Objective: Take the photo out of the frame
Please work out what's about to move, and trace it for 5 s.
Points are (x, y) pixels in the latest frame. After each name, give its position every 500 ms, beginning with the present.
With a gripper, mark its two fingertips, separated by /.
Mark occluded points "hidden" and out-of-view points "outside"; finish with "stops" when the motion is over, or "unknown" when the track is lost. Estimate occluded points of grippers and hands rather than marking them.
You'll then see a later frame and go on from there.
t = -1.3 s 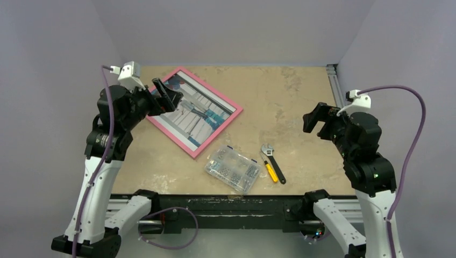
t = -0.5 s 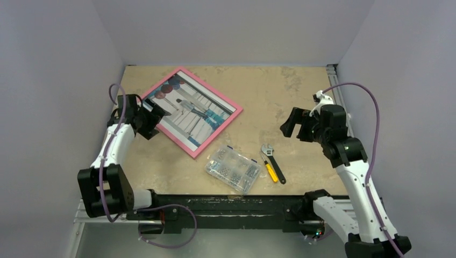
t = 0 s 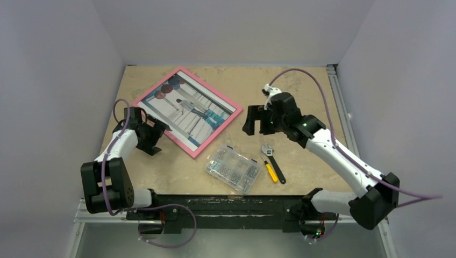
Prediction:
robot's left gripper: (161, 149)/(170, 131) (165, 150)/(174, 135) (170, 147)/(177, 138) (174, 141)/(176, 140) (175, 143)/(176, 141) (177, 143)/(177, 143) (175, 148)/(182, 139) (174, 153)/(180, 145) (177, 150)/(180, 146) (178, 147)/(180, 145) (177, 146)/(179, 144)
robot's right gripper: (244, 129)/(262, 126) (218, 138)/(236, 131) (213, 144)/(231, 136) (200, 166)/(212, 153) (189, 162)/(199, 147) (191, 165)/(199, 152) (195, 162)/(203, 148) (192, 159)/(201, 147) (194, 163)/(202, 152) (191, 167)/(199, 152) (193, 165)/(199, 152)

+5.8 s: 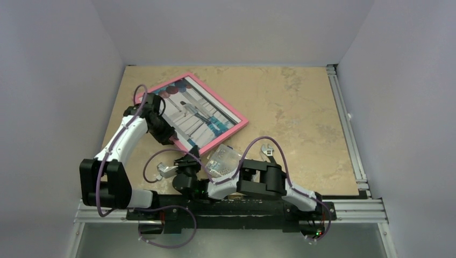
pink picture frame: (192, 115) (193, 113) (198, 104) (232, 87) (278, 69) (300, 74) (307, 81) (303, 90) (301, 94) (300, 96) (299, 98)
robot's left gripper: (175, 142)/(177, 140) (162, 128)/(175, 116) (149, 102)/(165, 93) (162, 113)/(176, 106) (177, 115)/(190, 108) (198, 115)/(210, 109) (208, 109)/(219, 103) (210, 116)/(220, 110) stops
robot's right gripper: (195, 146)/(195, 145) (196, 145)/(196, 143) (206, 131)/(208, 128) (249, 109)/(252, 107) (289, 92)/(292, 92) (302, 86)/(305, 86) (315, 102)/(317, 103) (308, 119)/(310, 121) (305, 124)/(306, 128) (301, 129)/(304, 135) (300, 130)/(302, 138)

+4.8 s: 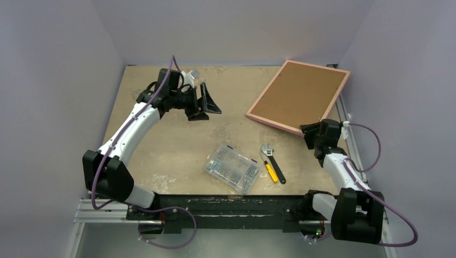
pink picture frame: (299, 97) (298, 100) (295, 109) stops
yellow screwdriver: (269, 169) (269, 169) (269, 169) (269, 169) (269, 169) (270, 169) (271, 169) (262, 162) (249, 149) (239, 140) (232, 137)
robot's left gripper: (210, 118)/(220, 112) (211, 117)/(221, 111) (212, 116)/(222, 111) (213, 117)/(222, 111) (214, 118)/(223, 112) (215, 119)/(224, 113) (215, 119)/(224, 113) (221, 122)/(230, 116) (235, 135)/(242, 128) (233, 136)/(242, 128) (228, 133)/(236, 128)
robot's right gripper: (300, 129)/(303, 136) (300, 132)/(303, 139) (298, 148)/(306, 161) (284, 149)/(298, 158) (267, 163)/(277, 164) (267, 172)/(275, 172) (269, 173)/(274, 173) (267, 167)/(268, 167) (253, 154)/(255, 154) (237, 142)/(238, 142) (231, 138)/(232, 138)

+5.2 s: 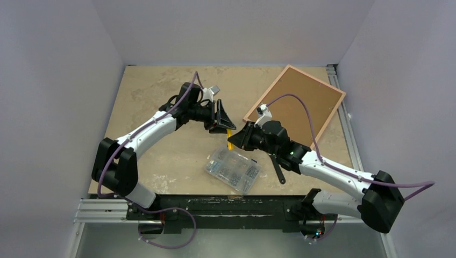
yellow screwdriver: (229, 136) (231, 138) (233, 140) (231, 139) (229, 136) (243, 127) (266, 112) (262, 109) (265, 109) (266, 108) hidden
robot's left gripper: (231, 132)/(235, 128) (232, 128)/(233, 127) (230, 134)/(230, 133) (230, 131)/(230, 130) (228, 134)/(229, 132) (219, 129)/(224, 119) (214, 112)/(223, 107) (220, 119)/(228, 115) stops
robot's right gripper: (230, 139)/(231, 139) (227, 142)/(237, 142) (221, 138)/(231, 138) (228, 138)/(235, 138) (228, 140)/(233, 140) (239, 137)/(241, 137) (265, 117)/(267, 118) (260, 112)/(262, 113) (264, 113)/(265, 114) (263, 112)/(264, 112) (263, 110)/(264, 110)

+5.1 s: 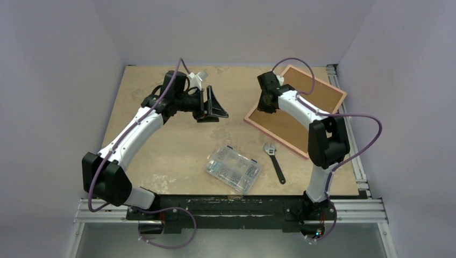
yellow screwdriver: hidden hidden hidden hidden hidden hidden hidden (261, 113) hidden hidden (321, 127)
robot's left gripper: (220, 119)/(227, 116) (220, 119)/(228, 115) (220, 121)/(228, 117) (222, 122)/(229, 117) (222, 122)/(229, 117) (222, 122)/(229, 117) (222, 122)/(229, 117) (223, 122)/(229, 117) (223, 123)/(231, 118) (234, 133)/(244, 131) (252, 132)/(262, 126)
robot's right gripper: (263, 109)/(265, 110) (263, 108)/(265, 108) (269, 108)/(270, 108) (264, 107)/(266, 108) (261, 110)/(263, 110) (261, 108)/(262, 108) (261, 110)/(263, 110) (269, 113)/(270, 113) (290, 116)/(291, 116) (300, 128)/(301, 129) (312, 137)/(314, 138)

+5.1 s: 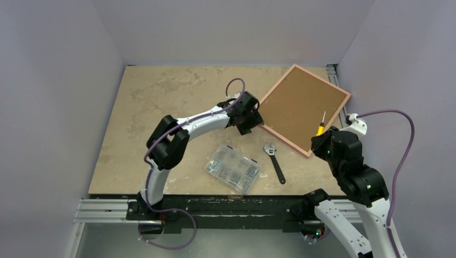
pink picture frame: (299, 110) (299, 110) (299, 110) (295, 107) (288, 101) (275, 102) stops
yellow screwdriver: (321, 127) (319, 129) (316, 132) (309, 134) (298, 135) (268, 129) (248, 114) (244, 116) (242, 116) (246, 109) (256, 98)
robot's left gripper: (253, 131)/(263, 125) (257, 129)/(264, 124) (256, 126)/(262, 121) (255, 117)/(256, 116) (240, 100)/(241, 99) (223, 97)/(230, 93) (223, 94)/(231, 90) (224, 101)/(228, 98) (227, 100)/(227, 100) (227, 99)/(228, 99) (223, 106)/(231, 100)
robot's right gripper: (314, 139)/(316, 139) (314, 141)/(316, 142) (310, 142)/(312, 143) (308, 145)/(310, 146) (295, 145)/(296, 146) (268, 136)/(270, 136) (248, 117)/(249, 117) (245, 121)/(246, 121) (242, 119)/(243, 119) (238, 108)/(239, 108) (255, 103)/(257, 103)

